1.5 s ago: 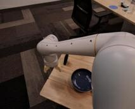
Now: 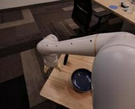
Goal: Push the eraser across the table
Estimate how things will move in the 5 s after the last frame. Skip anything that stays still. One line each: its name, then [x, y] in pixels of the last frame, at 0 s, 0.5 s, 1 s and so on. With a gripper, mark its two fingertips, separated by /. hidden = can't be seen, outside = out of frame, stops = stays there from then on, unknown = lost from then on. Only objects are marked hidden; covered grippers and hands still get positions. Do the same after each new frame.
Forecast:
robot's right gripper: [47, 72]/[60, 70] [47, 72]/[60, 70] [47, 72]/[60, 70] [47, 72]/[60, 70] [47, 72]/[60, 70] [57, 66]/[69, 67] [71, 59]/[83, 61] [75, 58]/[87, 60] [74, 58]/[86, 60] [73, 62]/[84, 63] [71, 62]/[82, 62]

